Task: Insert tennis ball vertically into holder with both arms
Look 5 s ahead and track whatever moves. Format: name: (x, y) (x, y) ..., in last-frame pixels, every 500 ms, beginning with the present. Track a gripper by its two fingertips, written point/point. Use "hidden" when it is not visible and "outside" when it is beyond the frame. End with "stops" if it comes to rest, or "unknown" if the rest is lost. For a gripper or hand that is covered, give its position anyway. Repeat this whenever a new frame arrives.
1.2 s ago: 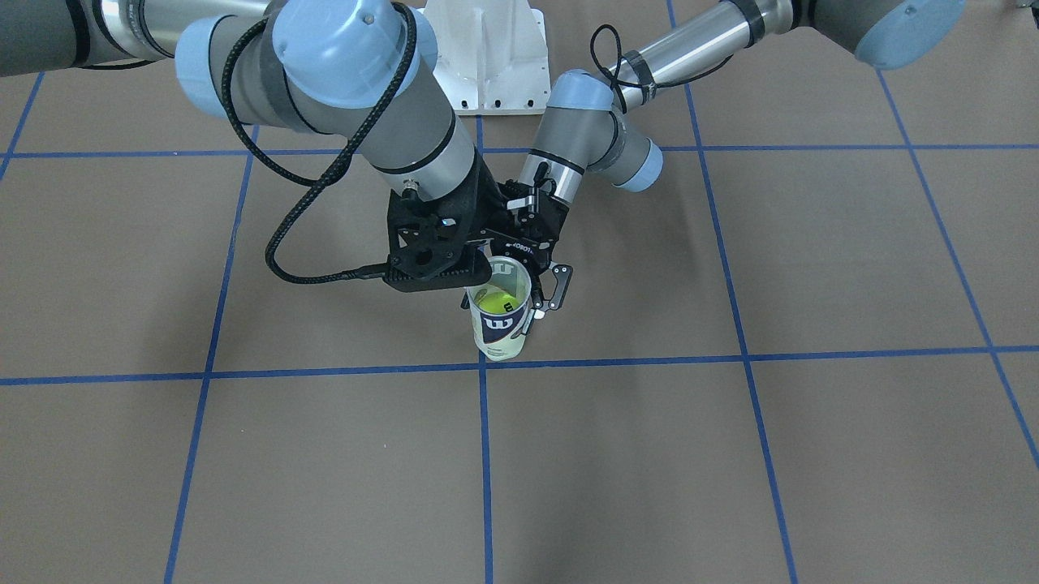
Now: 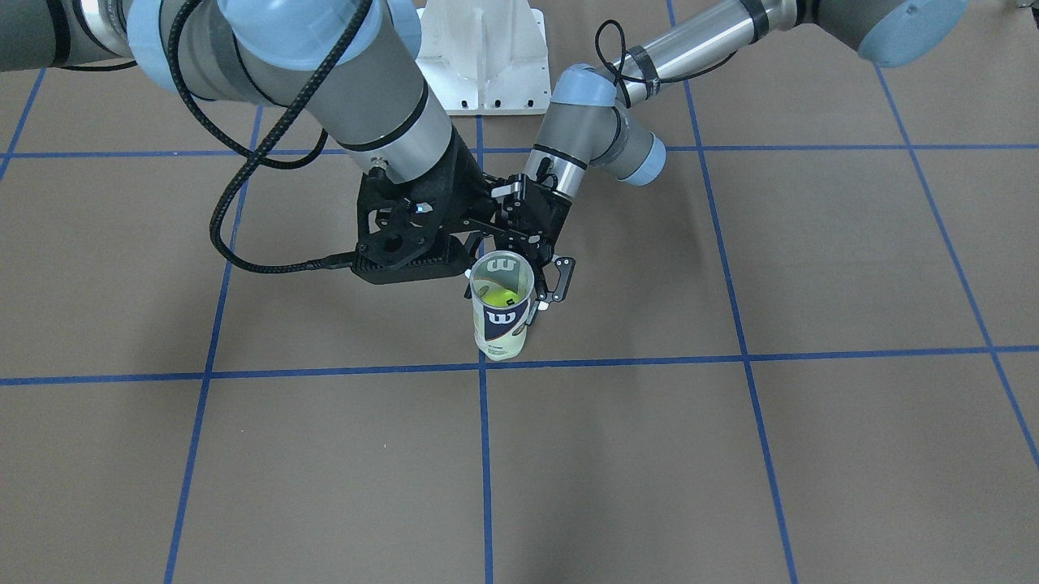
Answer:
robot's left gripper: (525, 324)/(469, 299) (539, 296)/(486, 270) (552, 249)/(502, 223) (603, 215)/(549, 186) (784, 262)/(718, 235) (976, 306)/(904, 291) outside/(1003, 274) outside outside stops
robot's right gripper: (530, 252)/(453, 262) (524, 244)/(445, 254) (494, 246)/(412, 255) (345, 281)/(267, 291) (161, 324)/(82, 339) (5, 317)/outside outside outside outside outside outside

